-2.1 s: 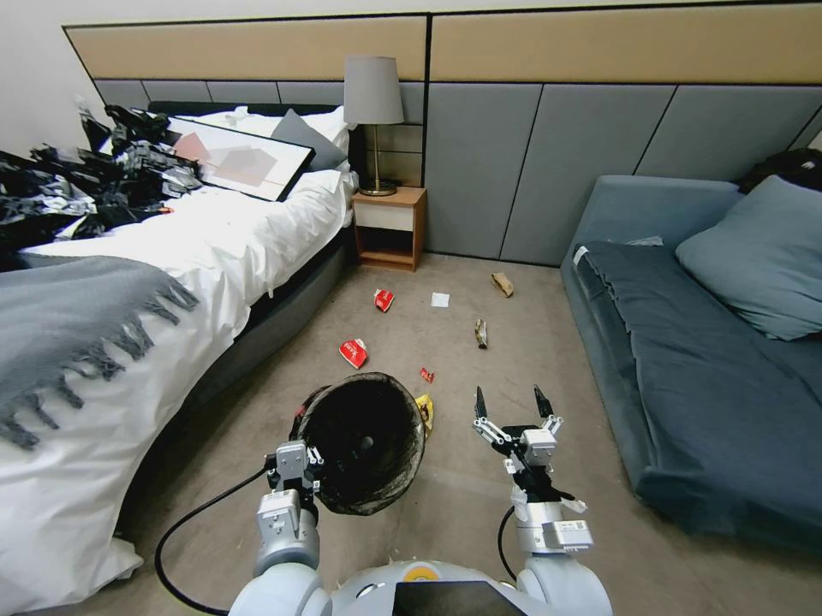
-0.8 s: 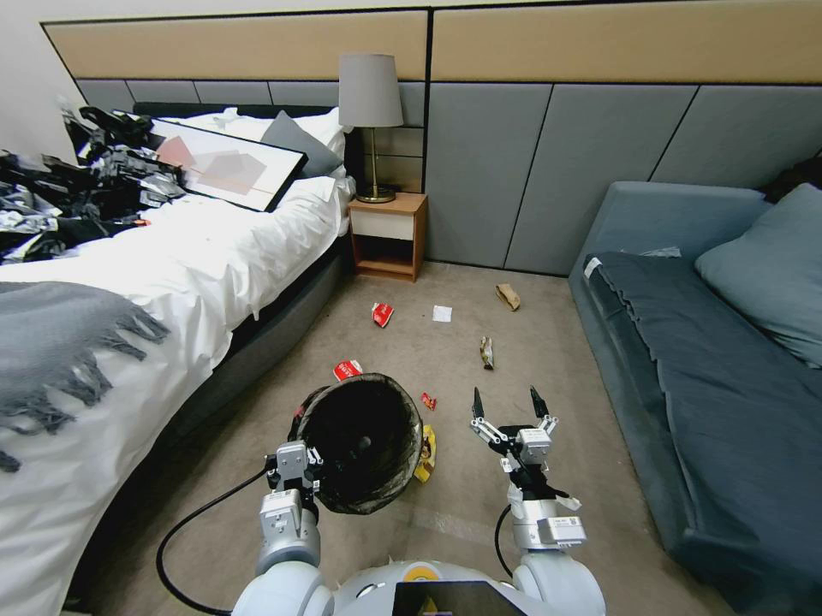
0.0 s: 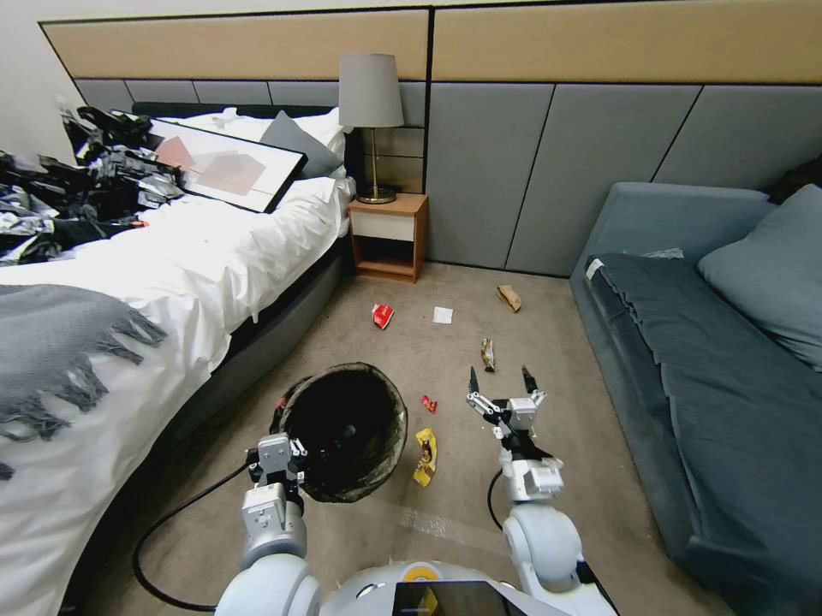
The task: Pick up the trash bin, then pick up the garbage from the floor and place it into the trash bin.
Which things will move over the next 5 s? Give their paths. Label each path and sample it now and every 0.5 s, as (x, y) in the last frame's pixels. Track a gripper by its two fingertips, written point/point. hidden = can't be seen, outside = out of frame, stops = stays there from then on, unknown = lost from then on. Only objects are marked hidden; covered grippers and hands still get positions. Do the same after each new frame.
yellow snack wrapper: (425, 457) (425, 457) (425, 457) (425, 457) (425, 457) (427, 458) (429, 454) (429, 448) (437, 423) (439, 338) (367, 364)
robot's right gripper: (518, 368)/(470, 370) (476, 395)/(439, 398) (446, 426)/(413, 433) (445, 446)/(414, 454) (451, 448)/(422, 454) (443, 454)/(418, 460) (437, 458)/(426, 461) (434, 453)/(434, 454) (443, 431)/(443, 431) (445, 337)/(445, 337) (372, 374)/(372, 374)

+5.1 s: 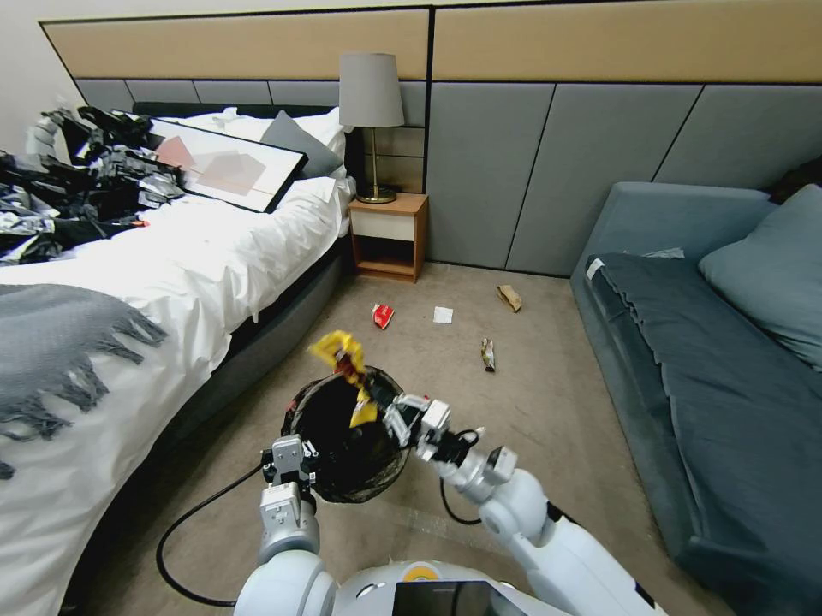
yellow snack wrapper: (349, 376) (342, 413) (355, 413) (352, 420) (351, 422) stops
small red candy wrapper: (429, 404) (429, 404) (429, 404) (429, 404) (429, 404) (429, 404) (429, 404) (429, 410) (430, 427) (434, 461) (434, 476)
silver and gold wrapper: (488, 354) (488, 354) (488, 354) (488, 354) (488, 354) (488, 354) (488, 354) (489, 358) (492, 370) (502, 395) (503, 406)
robot's right gripper: (359, 392)/(359, 392) (353, 422)/(353, 422) (368, 422)/(364, 426) (378, 412)/(356, 437) (388, 399)/(352, 441) (485, 372)/(433, 384) (531, 388)/(477, 390) (531, 380)/(479, 382) (533, 378)/(481, 380) (529, 378)/(477, 380) (504, 372)/(455, 383)

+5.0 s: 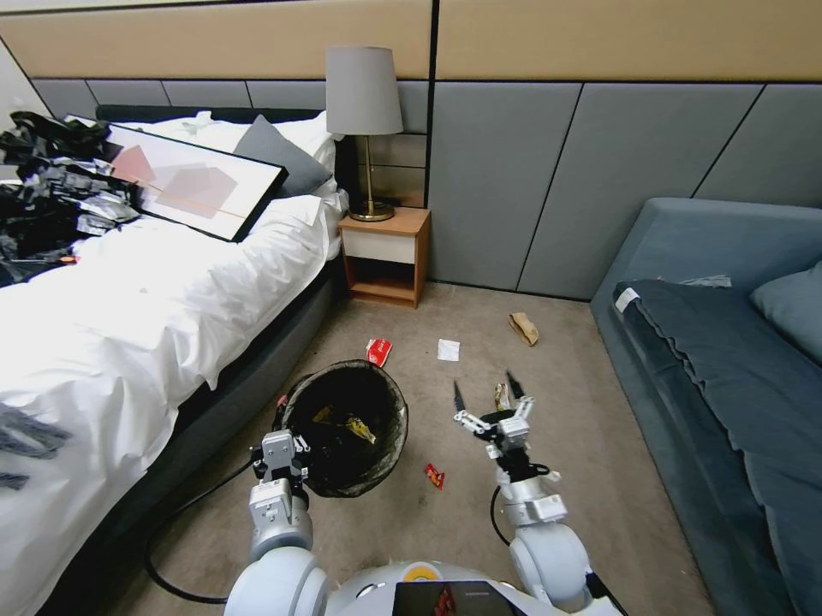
small red candy wrapper: (434, 476) (434, 476) (434, 476) (434, 476) (434, 476) (434, 476) (434, 476) (432, 476) (433, 474) (417, 447) (400, 421)
robot's right gripper: (504, 372)/(455, 383) (476, 412)/(439, 424) (467, 451)/(437, 468) (455, 468)/(428, 490) (444, 470)/(419, 493) (441, 465)/(417, 485) (444, 475)/(424, 493) (438, 478)/(430, 485) (436, 475)/(436, 475) (438, 461)/(438, 461) (445, 366)/(445, 366)

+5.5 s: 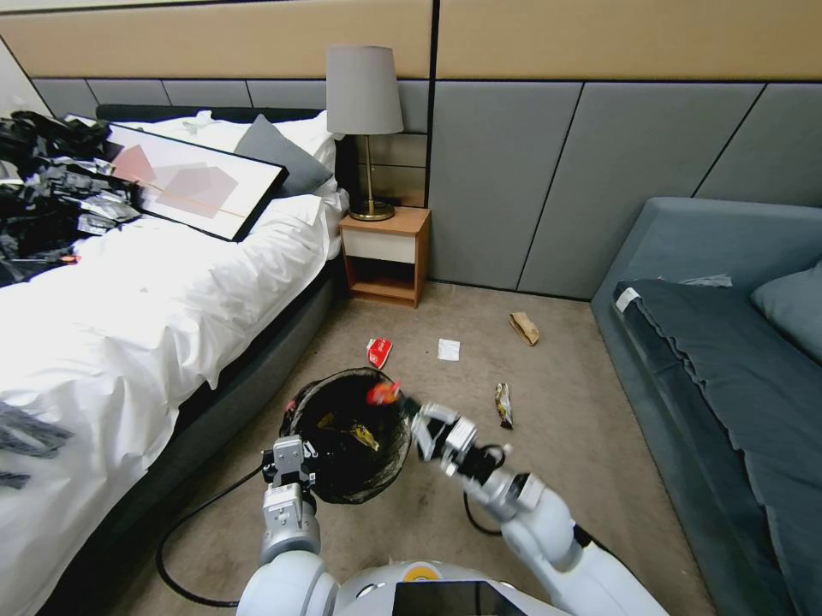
small red candy wrapper: (384, 394) (372, 415) (361, 436) (349, 457) (352, 454) (355, 450) stops
silver and gold wrapper: (503, 406) (503, 406) (503, 406) (503, 406) (503, 406) (503, 406) (498, 404) (489, 400) (476, 397) (456, 394) (459, 403)
robot's right gripper: (383, 412)/(383, 412) (359, 456)/(358, 456) (359, 445)/(359, 445) (367, 429)/(349, 451) (387, 412)/(354, 452) (450, 365)/(404, 390) (554, 396)/(499, 398) (572, 399)/(515, 400) stops

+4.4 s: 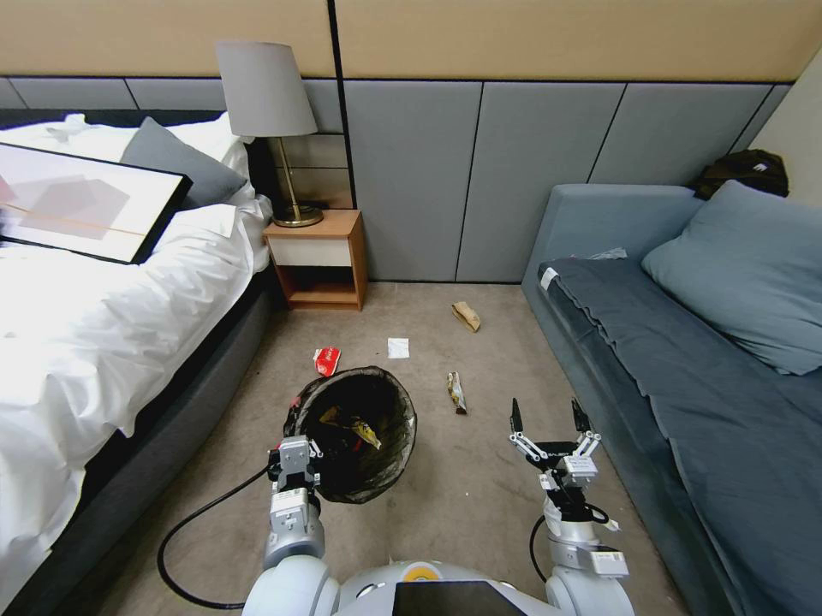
silver and gold wrapper: (456, 393) (459, 398) (462, 423) (466, 437) stops
robot's right gripper: (569, 399)/(513, 401) (567, 398)/(511, 401) (564, 399)/(509, 402) (554, 393)/(499, 401) (532, 379)/(481, 388) (485, 403)/(448, 408) (475, 429)/(444, 434) (479, 429)/(450, 434) (478, 436)/(454, 440) (470, 436)/(462, 438) (467, 435)/(467, 435)

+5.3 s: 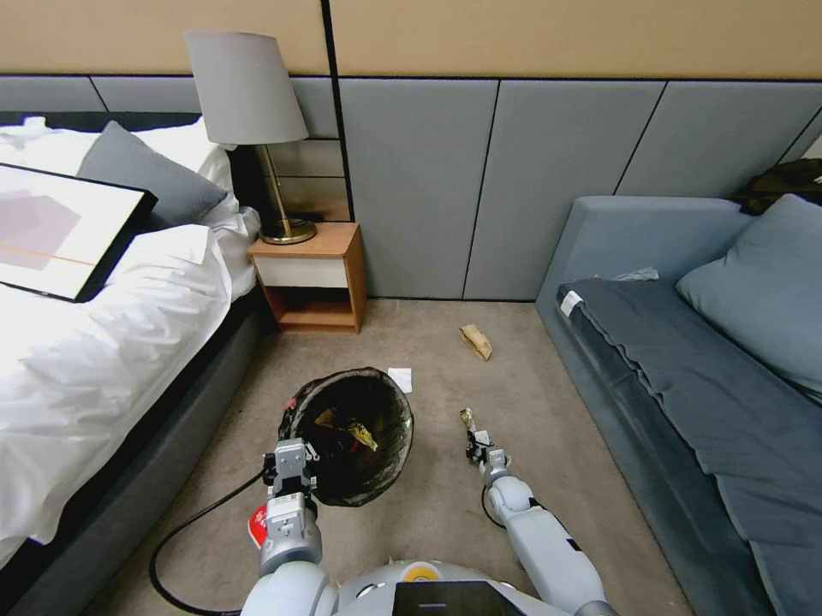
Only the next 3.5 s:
silver and gold wrapper: (470, 434) (451, 400) (432, 367) (412, 346) (393, 373) (374, 400) (361, 418) (356, 422)
robot's right gripper: (468, 433)/(468, 433) (463, 409)/(463, 409) (453, 375)/(453, 375) (402, 384)/(402, 384) (366, 426)/(366, 426) (369, 434)/(369, 434) (377, 428)/(361, 443) (391, 421)/(354, 458)

